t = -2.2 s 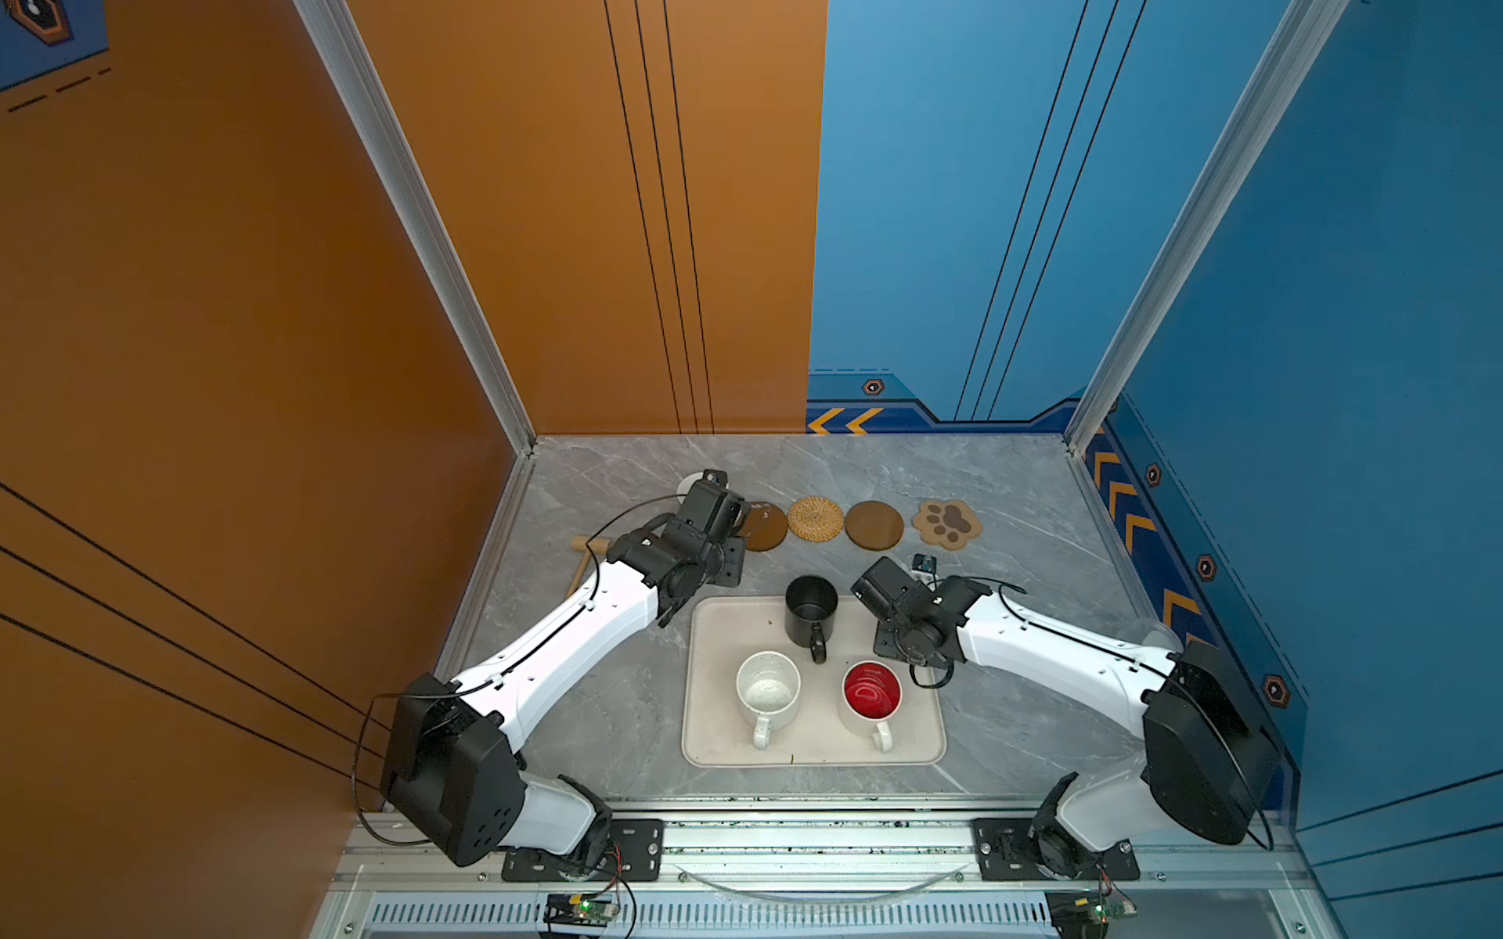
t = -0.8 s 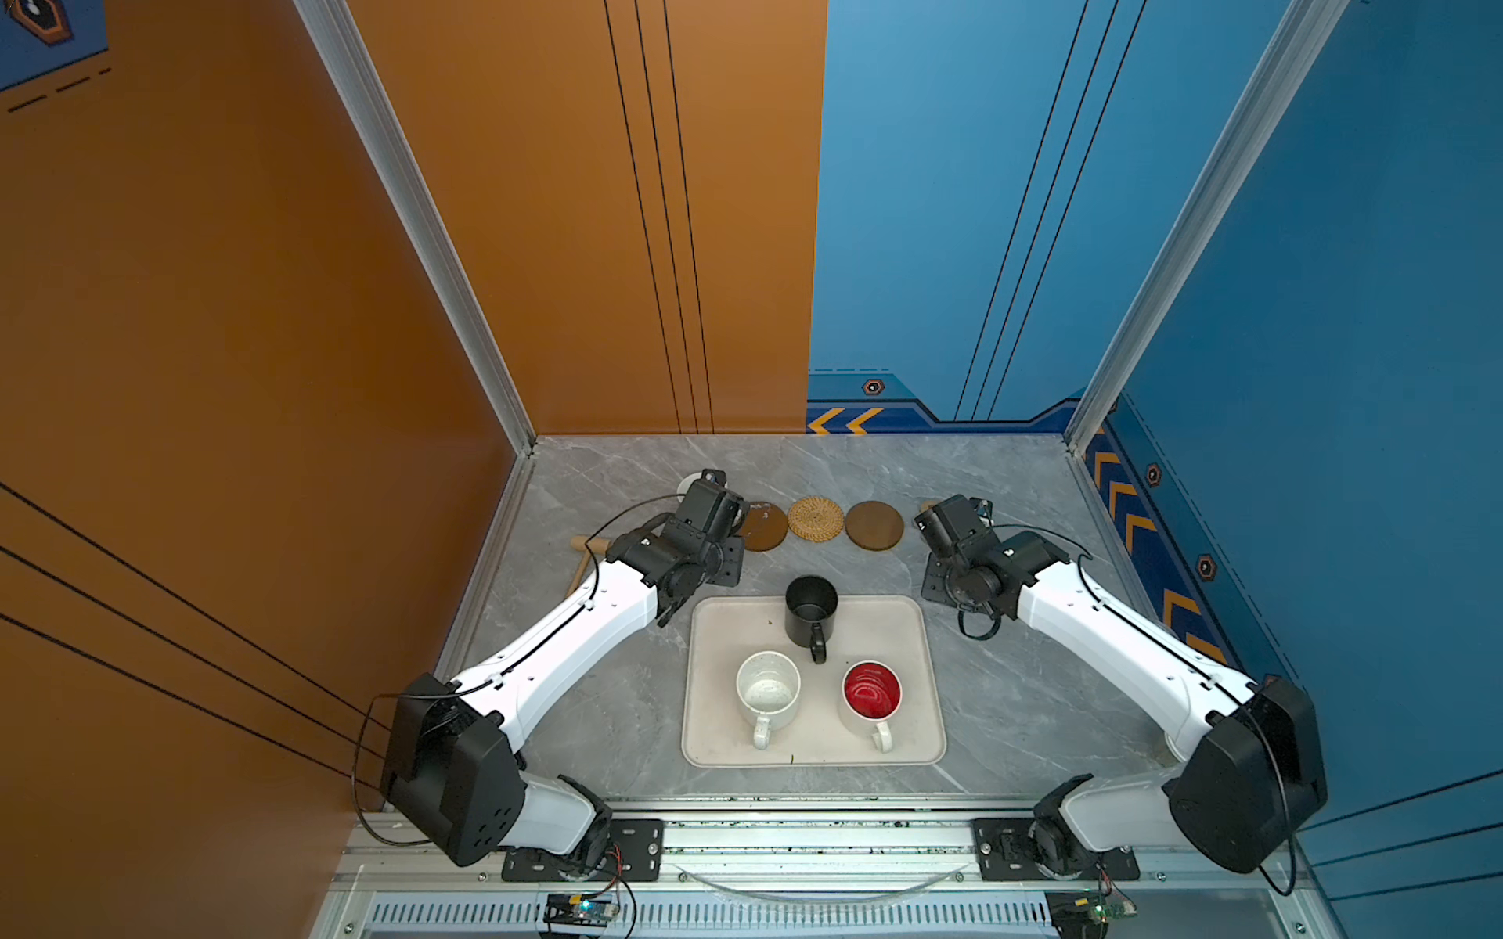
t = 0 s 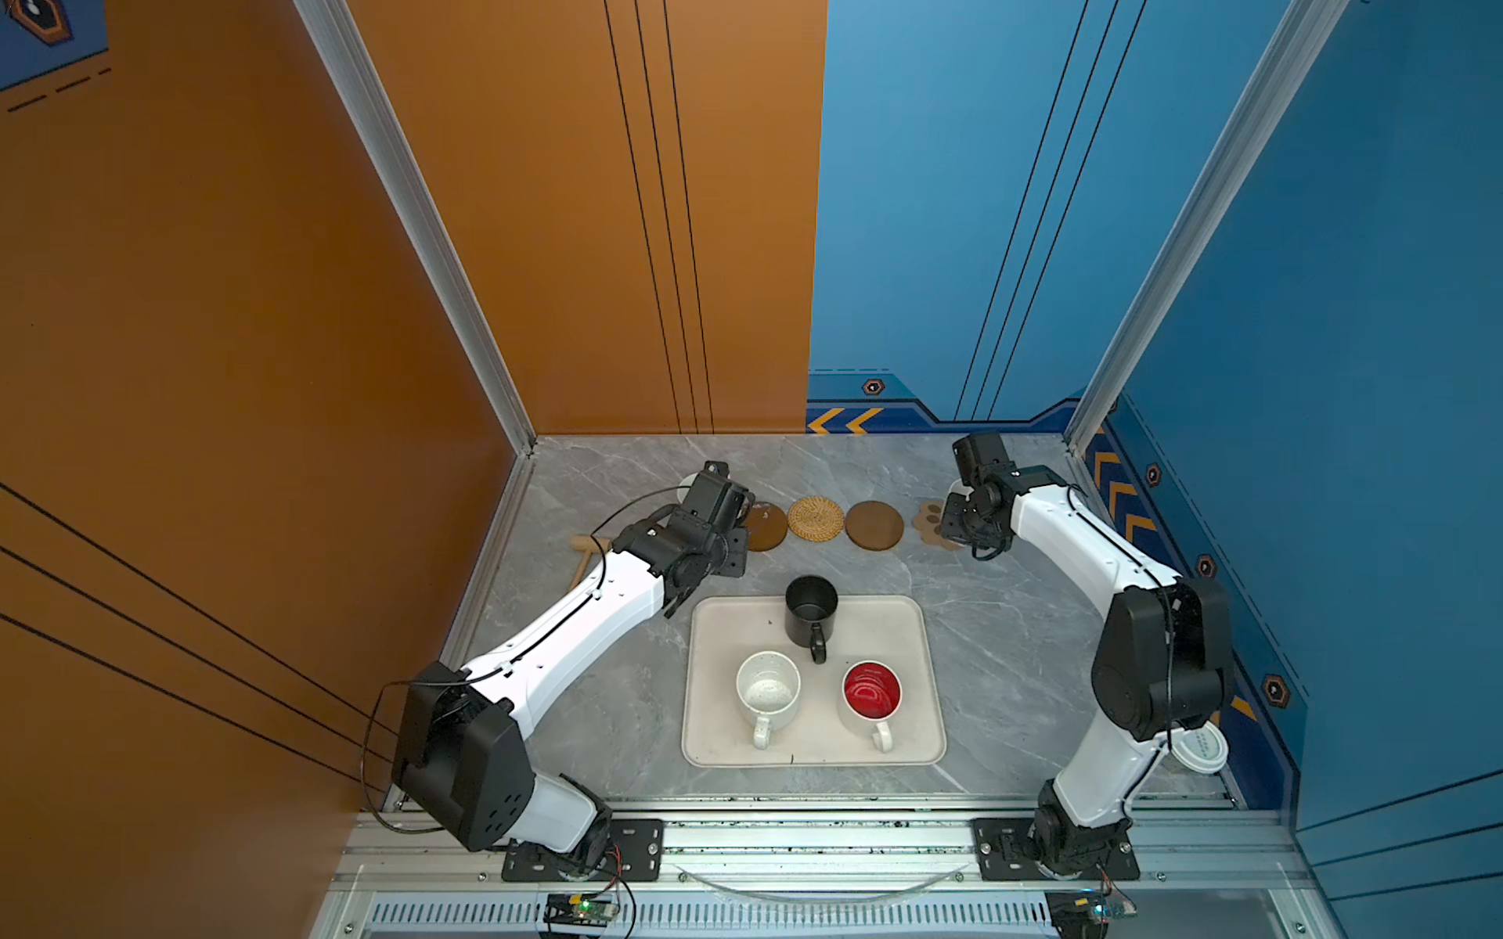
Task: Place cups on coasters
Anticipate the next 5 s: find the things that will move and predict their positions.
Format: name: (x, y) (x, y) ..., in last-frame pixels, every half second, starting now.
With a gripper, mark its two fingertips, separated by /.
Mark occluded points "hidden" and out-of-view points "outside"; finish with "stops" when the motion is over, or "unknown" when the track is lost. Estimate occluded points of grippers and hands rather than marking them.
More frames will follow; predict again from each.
robot's right gripper: (962, 533)/(967, 534) (960, 529)/(965, 530) (956, 524)/(960, 525) (954, 520)/(959, 521) (949, 520)/(959, 522) (936, 516)/(967, 524) (929, 515)/(970, 524) (879, 565)/(913, 564) (816, 628)/(843, 620) (806, 633)/(831, 626) (807, 639)/(828, 633)

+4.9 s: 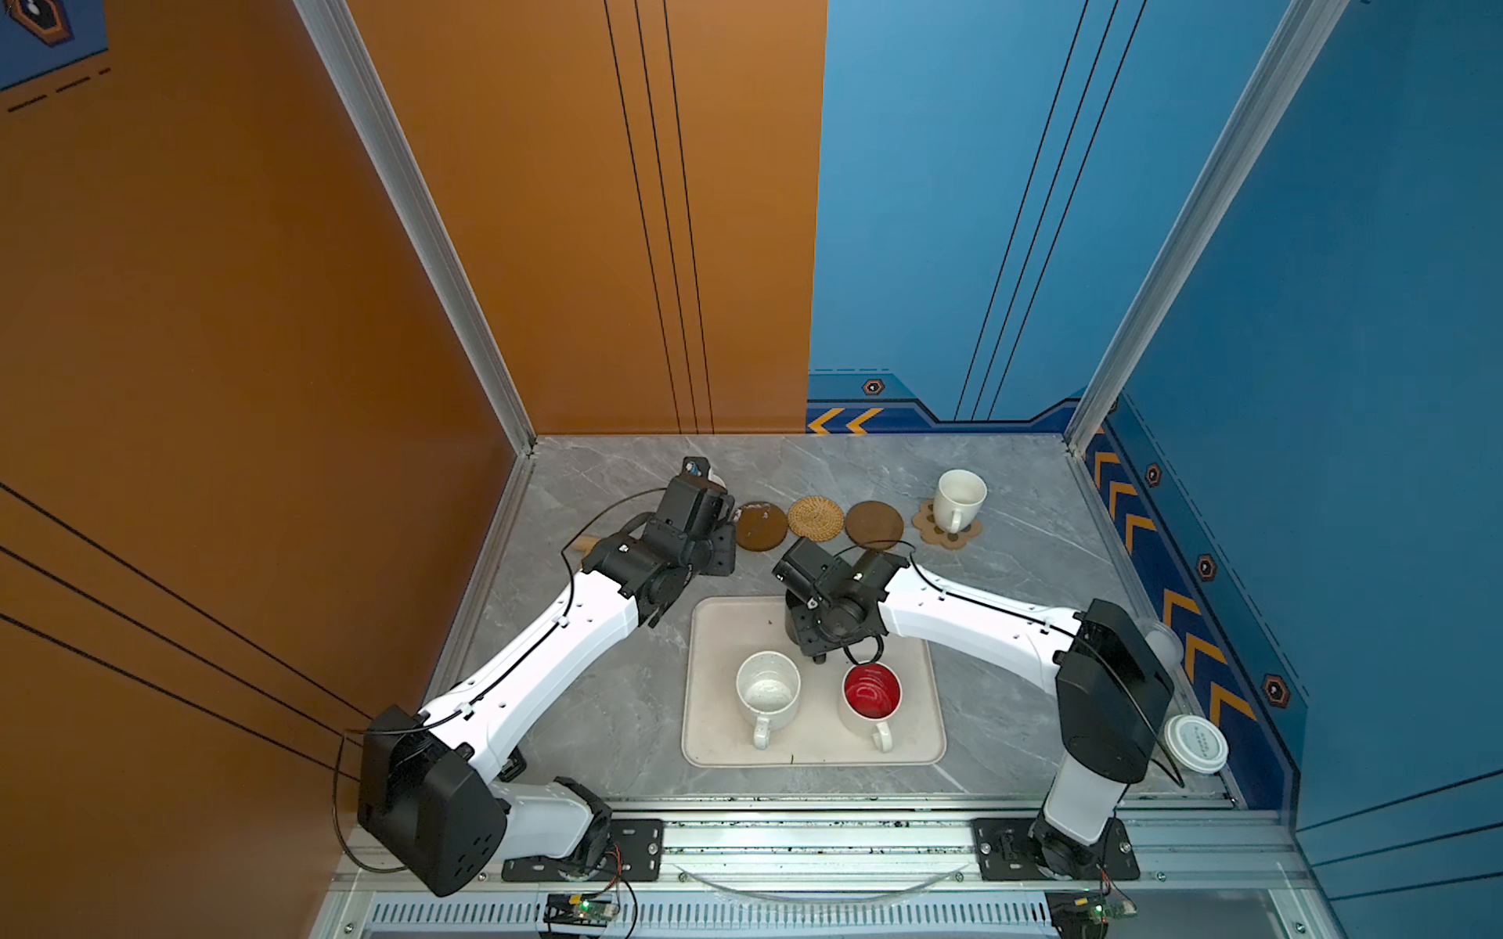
black mug: (810, 613) (810, 613) (811, 612) (813, 609) (816, 607) (826, 592) (854, 550) (884, 513) stops
robot's right gripper: (807, 639)/(828, 632) (813, 642)/(831, 637) (813, 643)/(828, 639) (815, 643)/(824, 641) (817, 642)/(823, 641) (830, 626)/(836, 625) (858, 576)/(865, 576) (887, 535)/(894, 535) (890, 536)/(896, 536) (883, 528)/(890, 528) (880, 527)/(886, 527)

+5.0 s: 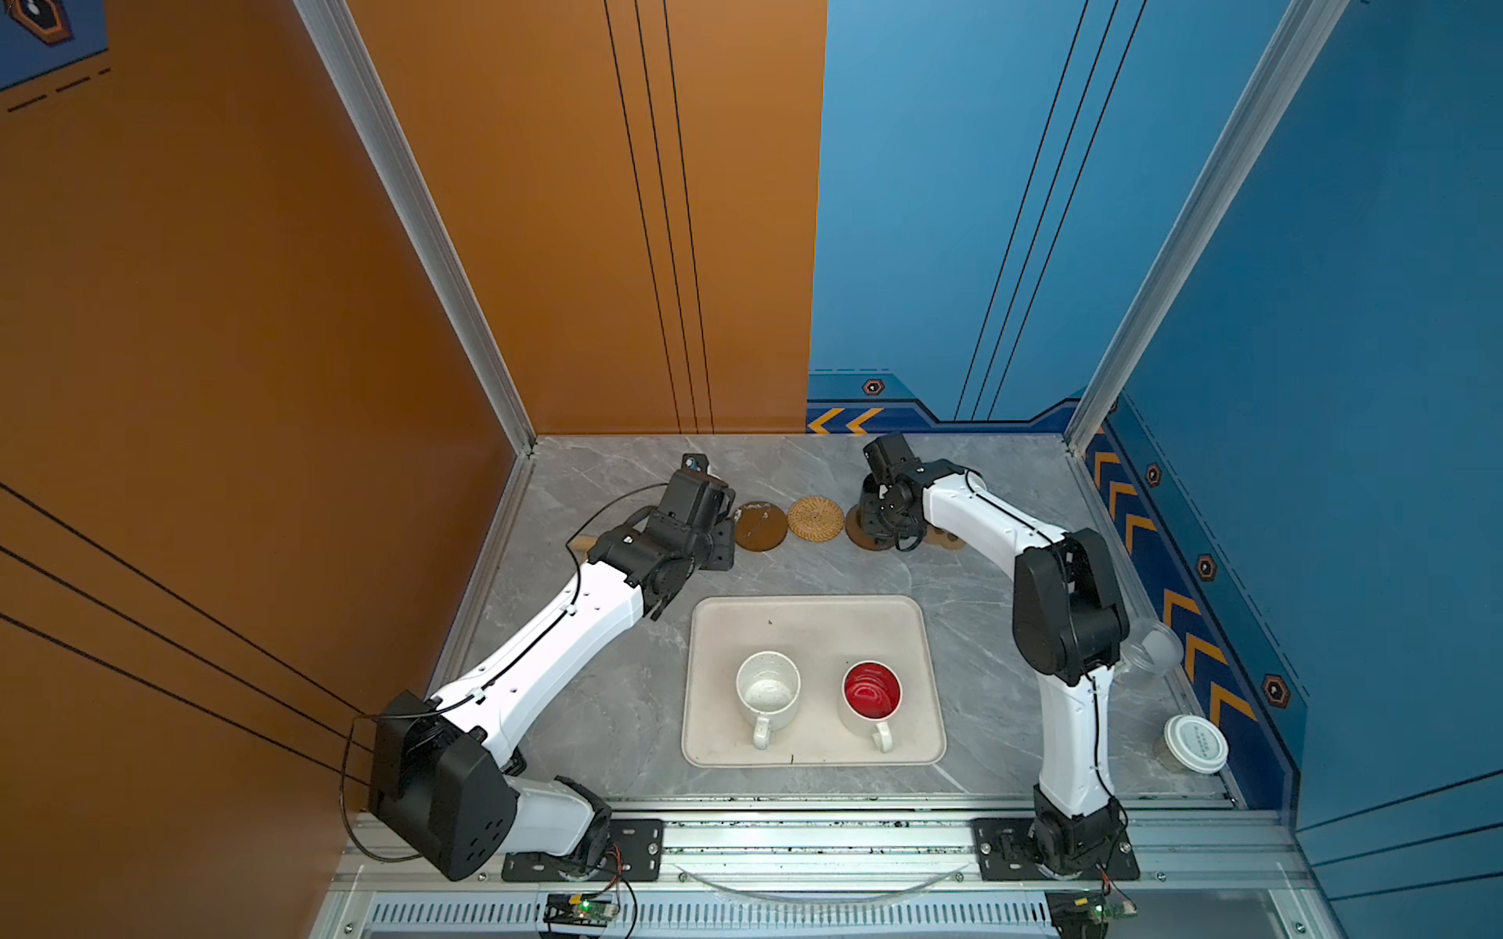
robot's left gripper: (688, 532)/(726, 534) (687, 532)/(725, 534) (687, 532)/(725, 533) (691, 540)/(729, 544) (724, 658)/(759, 675) (738, 718)/(772, 736) (742, 731)/(777, 743) (742, 735)/(773, 743) stops
robot's right gripper: (880, 527)/(886, 527) (877, 527)/(886, 527) (868, 522)/(894, 524) (870, 520)/(909, 522) (868, 546)/(909, 546) (872, 562)/(913, 560) (879, 569)/(920, 567) (885, 568)/(926, 567) stops

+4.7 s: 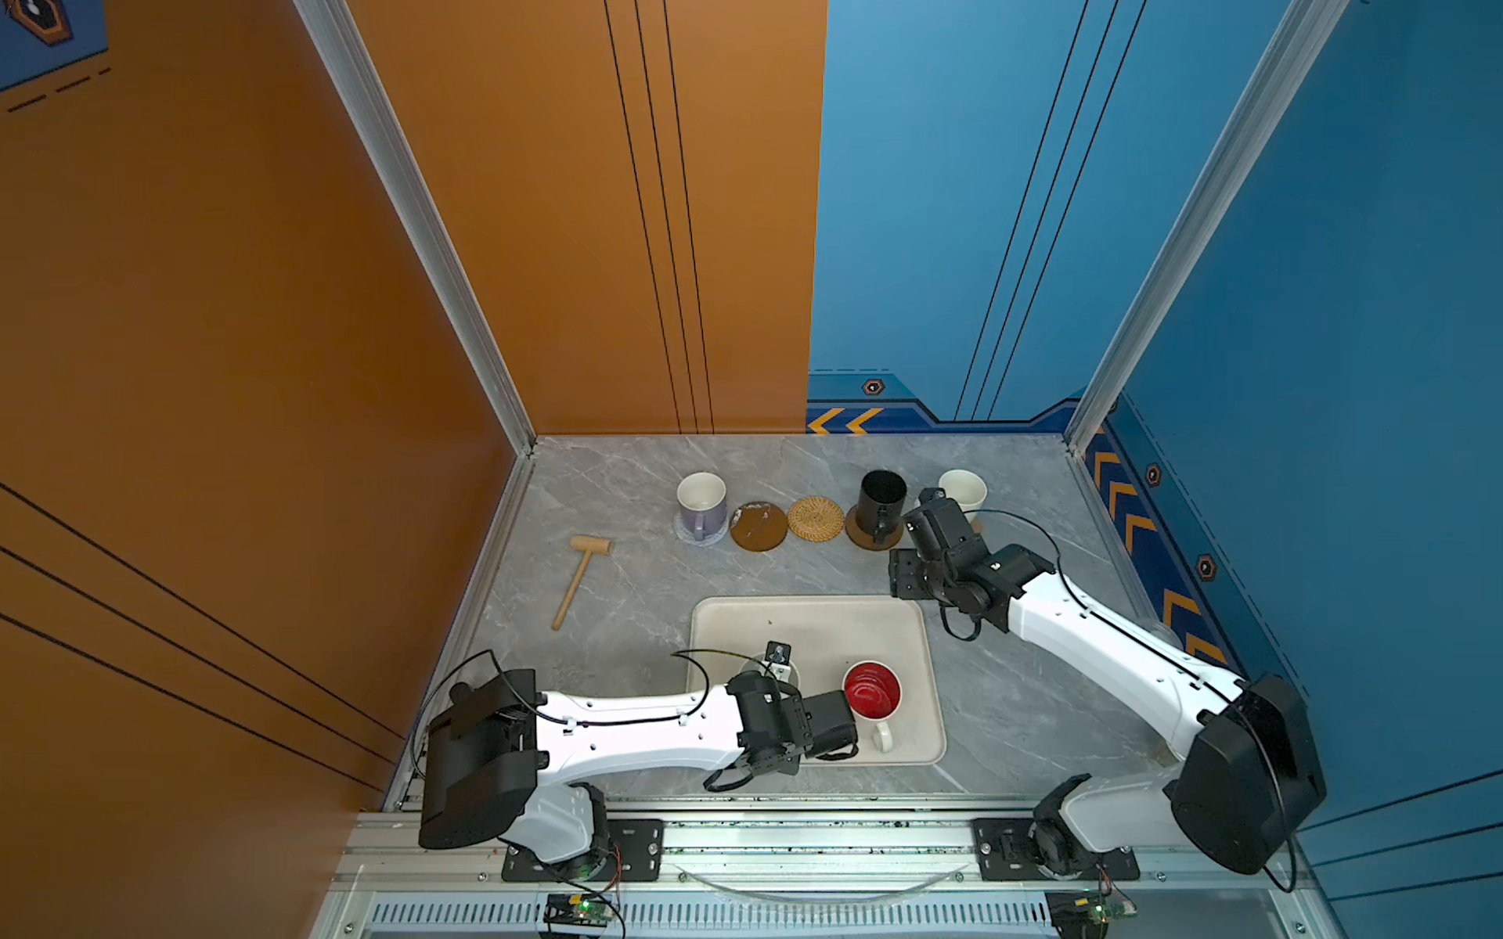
robot's left gripper: (750, 732)/(768, 736) (755, 732)/(765, 735) (751, 712)/(761, 714) (777, 644)/(787, 646) (764, 572)/(773, 574) (762, 535)/(771, 537) (759, 529)/(768, 530) (760, 529)/(768, 530) (759, 528)/(767, 529) (759, 529)/(768, 530) (746, 525)/(772, 527)

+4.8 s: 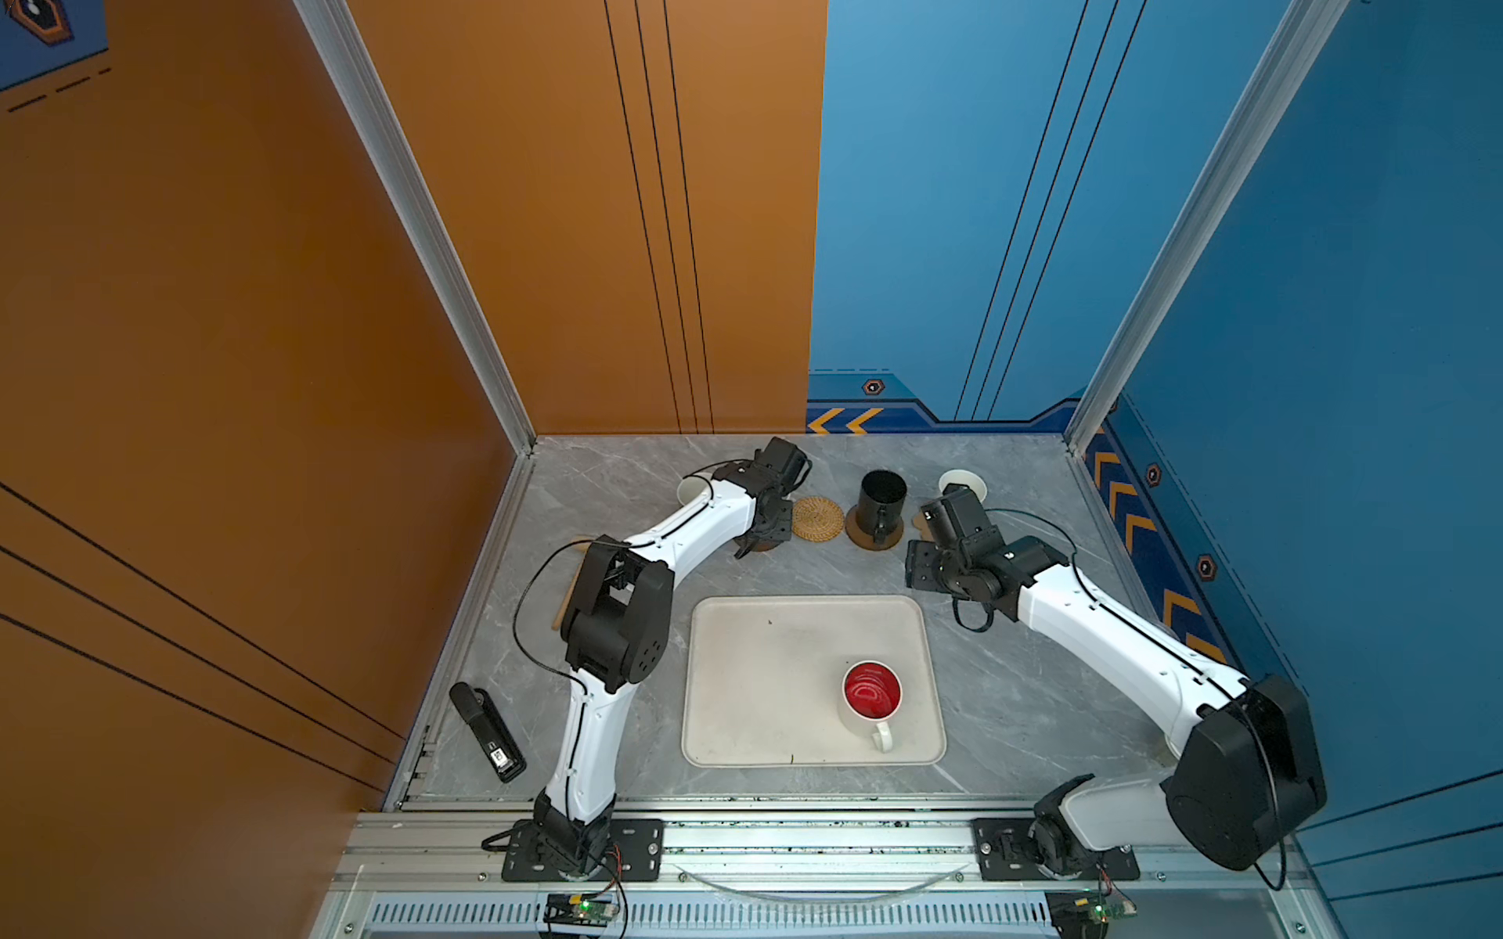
robot's left gripper: (751, 528)/(771, 529) (744, 518)/(774, 520) (750, 527)/(782, 530) (732, 548)/(766, 553) (702, 559)/(737, 563) (698, 570)/(733, 574) stops
robot's right gripper: (910, 563)/(952, 568) (906, 565)/(948, 569) (893, 578)/(936, 577) (861, 621)/(904, 610) (875, 678)/(919, 662) (882, 727)/(923, 709) (886, 741)/(922, 725) (873, 739)/(907, 725) (875, 737)/(896, 728) stops

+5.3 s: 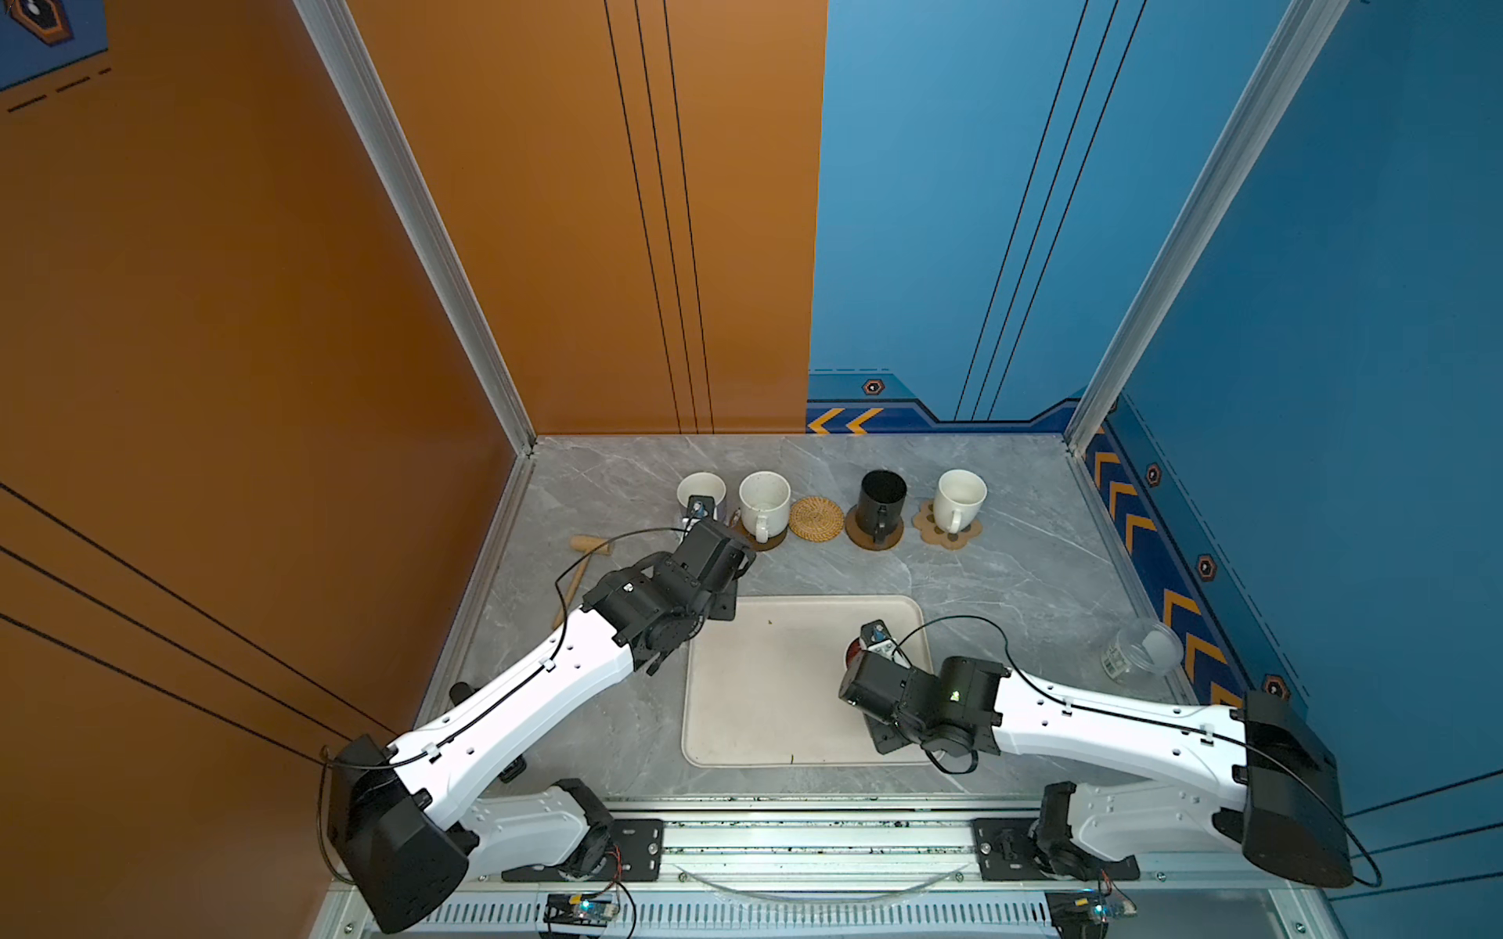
white mug with red interior: (869, 669) hidden (841, 566) (836, 527) (831, 518) (827, 509) stops
robot's right gripper: (884, 712)/(890, 709) (879, 649)/(886, 647) (850, 599)/(856, 597) (844, 560)/(850, 559) (833, 550)/(839, 549) (827, 535)/(833, 534) (827, 537)/(832, 536) (825, 532)/(830, 532) (821, 528)/(834, 527) stops

